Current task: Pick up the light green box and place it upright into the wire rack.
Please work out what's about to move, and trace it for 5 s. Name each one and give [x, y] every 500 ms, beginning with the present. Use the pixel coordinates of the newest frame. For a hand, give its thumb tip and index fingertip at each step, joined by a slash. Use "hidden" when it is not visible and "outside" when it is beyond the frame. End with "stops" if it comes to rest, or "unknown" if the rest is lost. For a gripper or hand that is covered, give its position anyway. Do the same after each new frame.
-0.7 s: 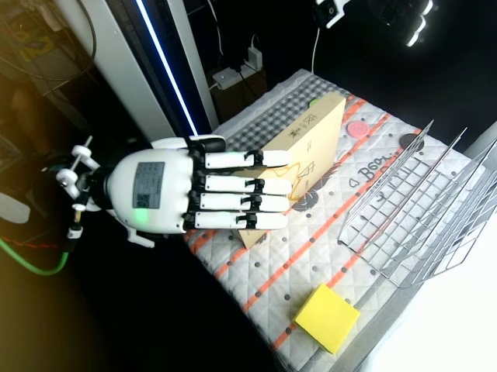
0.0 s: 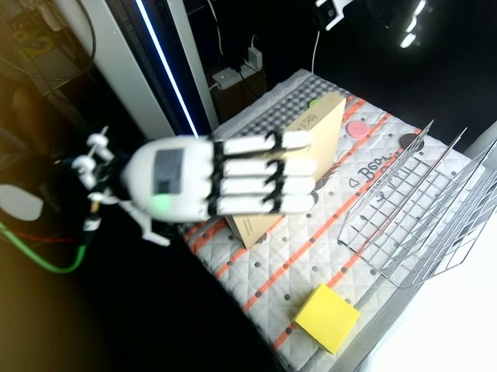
cream book-like box: [286, 167] [284, 168] [283, 169] [281, 170] [311, 141] [349, 110] [387, 112] [406, 128] [405, 138] [399, 138] [396, 138]
white five-fingered robot hand: [233, 153]/[311, 139] [238, 160]/[301, 153] [242, 166]/[291, 168] [247, 172]/[281, 182] [271, 139]/[310, 150] [303, 107]/[350, 118] [345, 109]/[394, 120] [370, 130]/[419, 142] [372, 141]/[419, 152] [363, 143]/[409, 153] [361, 138]/[407, 148]

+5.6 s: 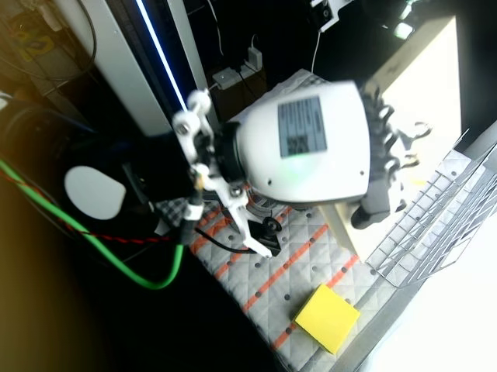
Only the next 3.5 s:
cream book-like box: [393, 139] [397, 112] [389, 122] [391, 134] [396, 144] [399, 166] [399, 177] [399, 177]
white five-fingered robot hand: [357, 133]/[405, 142] [360, 103]/[411, 113] [353, 118]/[399, 127] [355, 139]/[396, 149] [359, 150]/[399, 161] [359, 138]/[448, 144] [351, 122]/[471, 115] [278, 107]/[384, 79]

